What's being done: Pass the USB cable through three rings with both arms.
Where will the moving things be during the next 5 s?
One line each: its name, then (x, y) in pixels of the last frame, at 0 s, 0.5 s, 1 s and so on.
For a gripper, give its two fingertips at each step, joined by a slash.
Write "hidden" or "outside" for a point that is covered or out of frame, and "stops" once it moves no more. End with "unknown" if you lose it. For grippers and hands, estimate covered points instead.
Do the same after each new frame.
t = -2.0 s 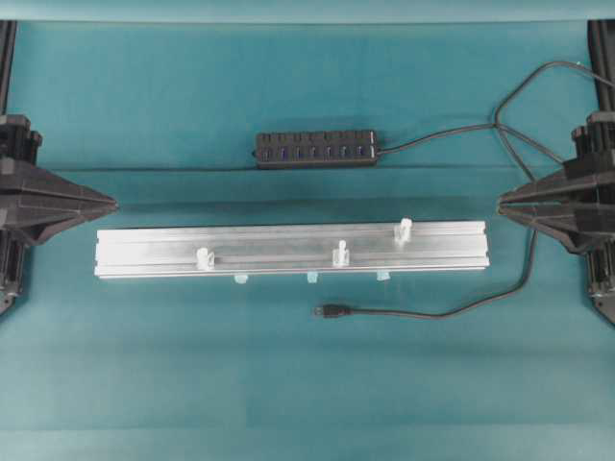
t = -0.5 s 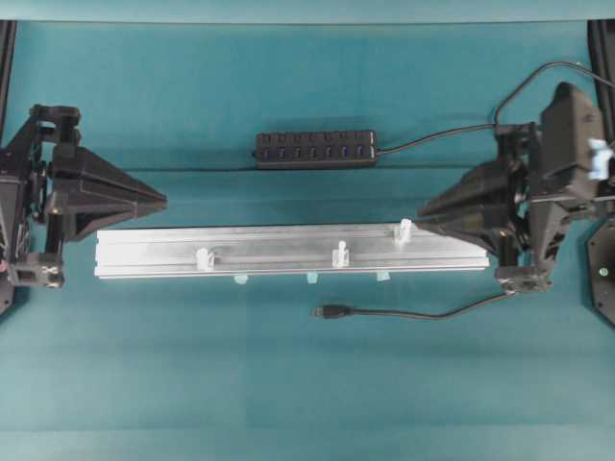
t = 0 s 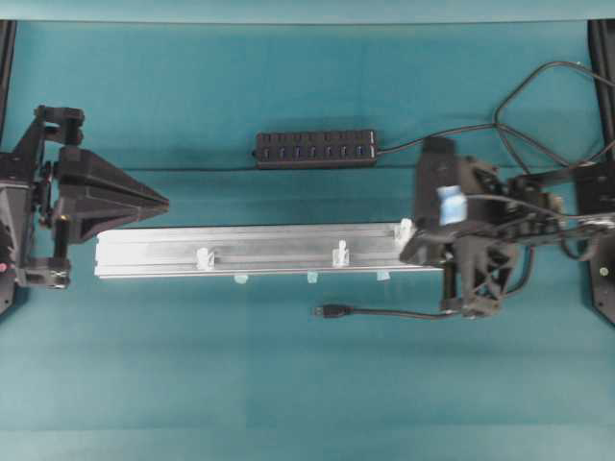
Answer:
black USB cable: (500, 187) (500, 187) (500, 187) (500, 187) (500, 187) (500, 187) (500, 187) (500, 187) (500, 187) (506, 179) (520, 158)
robot's left gripper: (170, 198)/(170, 208) (179, 194)/(177, 231) (163, 213)/(163, 213) stops
robot's right gripper: (404, 258)/(404, 257) (390, 262)/(390, 262) (375, 280)/(375, 280) (371, 311)/(370, 301) (362, 332)/(357, 288) (364, 335)/(359, 294) (361, 333)/(357, 292) (361, 323)/(359, 298) (361, 314)/(361, 312) (374, 312)/(373, 311) (418, 268)/(418, 266)

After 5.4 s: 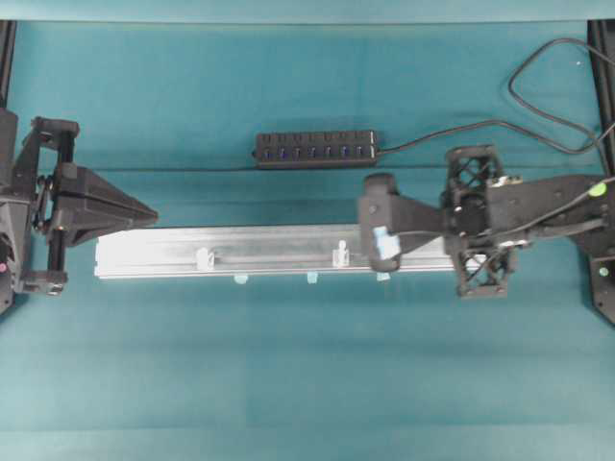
black USB cable: (531, 142) (537, 136) (539, 133) (537, 133) (535, 134) (533, 134) (532, 135) stops
robot's left gripper: (160, 216)/(160, 217) (161, 214)/(161, 214) (162, 213)/(162, 214) (163, 213)/(163, 213) (166, 210)/(166, 210) (201, 207)/(201, 207) (247, 204)/(247, 204) (295, 176)/(301, 235) (373, 190)/(382, 244) (382, 204)/(391, 255) (390, 209)/(399, 257)
robot's right gripper: (455, 226)/(455, 225) (482, 223)/(482, 221) (456, 222)/(456, 220) (446, 225)/(446, 224) (433, 230)/(433, 229) (419, 235)/(419, 234) (422, 232)/(422, 231) (414, 232)/(414, 231) stops

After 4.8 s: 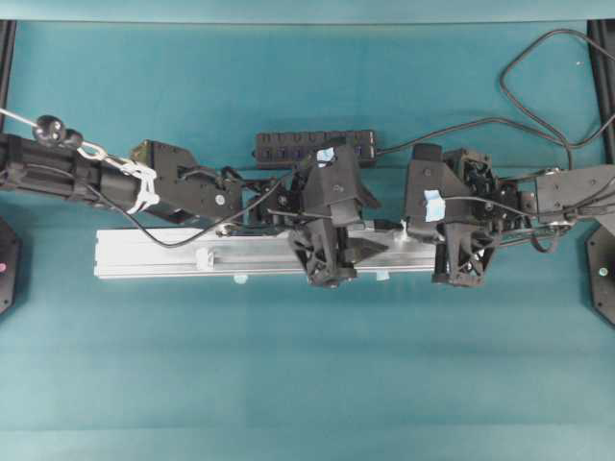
black USB cable: (529, 136) (529, 136) (529, 136) (526, 137) (521, 137) (516, 137) (515, 137) (515, 137) (515, 137) (516, 139) (519, 141)
robot's left gripper: (386, 207)/(395, 257) (394, 220)/(398, 246) (396, 229)/(398, 242) (390, 225)/(392, 238) (373, 216)/(374, 229) (365, 208)/(365, 223) (368, 208)/(368, 222) (368, 208)/(368, 223) (367, 209)/(367, 224) (359, 206)/(359, 230) (306, 199)/(304, 241)
robot's right gripper: (409, 232)/(409, 231) (409, 233)/(409, 232) (410, 233)/(410, 232) (415, 240)/(415, 226) (420, 254)/(423, 199) (399, 248)/(402, 191) (375, 243)/(379, 186) (370, 219)/(370, 208) (370, 215)/(370, 212) (371, 219)/(371, 216) (389, 239)/(389, 236)

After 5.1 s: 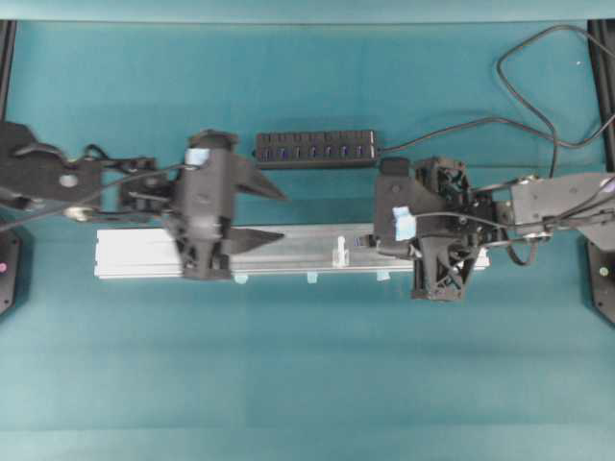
black USB cable: (520, 142) (516, 144) (513, 146) (510, 147) (508, 149) (506, 150) (506, 150) (506, 150) (506, 150) (505, 150) (494, 154)
robot's left gripper: (290, 198)/(289, 241) (263, 196)/(263, 240) (262, 196)/(262, 240) (262, 197)/(261, 241) (271, 208)/(272, 250) (315, 239)/(315, 279) (330, 235)/(330, 274) (331, 233)/(332, 280) (335, 251)/(335, 265) (324, 254)/(324, 268) (297, 255)/(297, 269)
robot's right gripper: (388, 244)/(388, 241) (378, 251)/(378, 248) (359, 251)/(359, 249) (345, 255)/(345, 253) (337, 259)/(337, 257) (338, 259)/(339, 257) (338, 260)/(339, 257) (339, 259)/(339, 257) (339, 259)/(339, 257) (348, 262)/(349, 251) (352, 274)/(357, 216)

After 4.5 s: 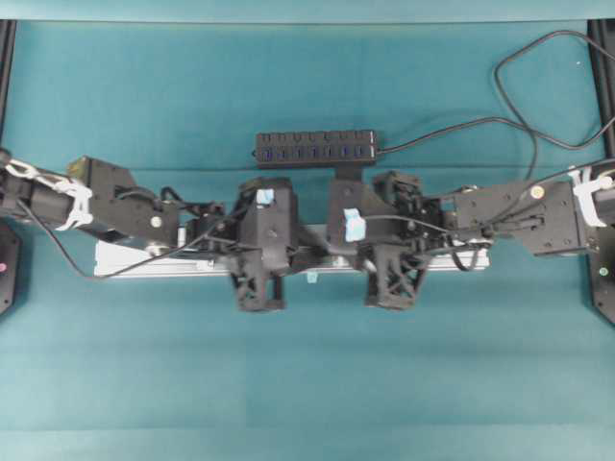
black USB cable: (505, 150) (494, 154) (484, 156) (479, 158) (479, 158) (479, 158) (478, 158) (477, 159) (475, 161) (473, 163) (470, 165)
robot's left gripper: (323, 254)/(323, 268) (297, 255)/(297, 269) (273, 242)/(272, 257) (270, 232)/(270, 247) (270, 232)/(270, 247) (269, 233)/(269, 248) (268, 232)/(268, 247) (238, 213)/(240, 260) (158, 211)/(160, 254) (136, 205)/(138, 247) (133, 206)/(135, 249)
robot's right gripper: (348, 262)/(349, 251) (352, 274)/(357, 216) (315, 266)/(320, 207) (285, 271)/(290, 211) (278, 262)/(282, 221) (279, 243)/(279, 241) (276, 244)/(276, 242) (276, 249)/(276, 247) (273, 251)/(273, 249) (258, 255)/(258, 253) (253, 250)/(253, 248)

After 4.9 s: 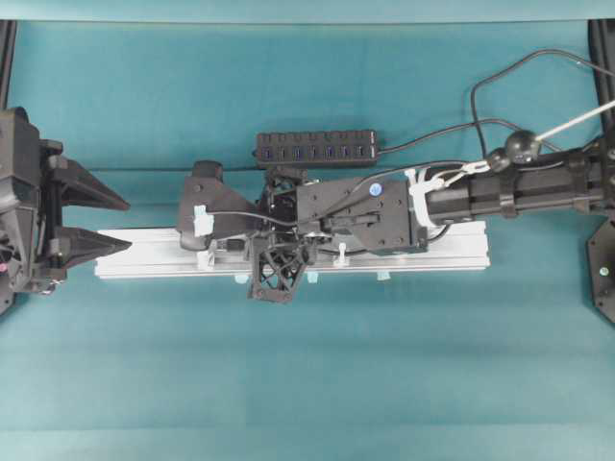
black USB cable: (471, 164) (468, 166) (465, 168) (461, 169) (458, 170) (457, 171) (456, 171) (456, 171) (456, 171) (455, 172) (450, 174)
robot's left gripper: (134, 206)/(136, 249) (128, 205)/(130, 247) (128, 205)/(130, 248) (128, 205)/(129, 248) (136, 212)/(138, 252) (154, 233)/(155, 272) (181, 237)/(183, 275) (198, 241)/(200, 278) (202, 256)/(202, 268) (201, 261)/(201, 273) (189, 263)/(189, 275)
robot's right gripper: (253, 249)/(254, 248) (243, 255)/(244, 253) (236, 258)/(237, 256) (222, 259)/(223, 257) (214, 260)/(214, 258) (212, 261)/(212, 260) (212, 262)/(212, 260) (211, 263)/(211, 261) (211, 263)/(212, 261) (209, 265)/(209, 263) (215, 288)/(221, 238)

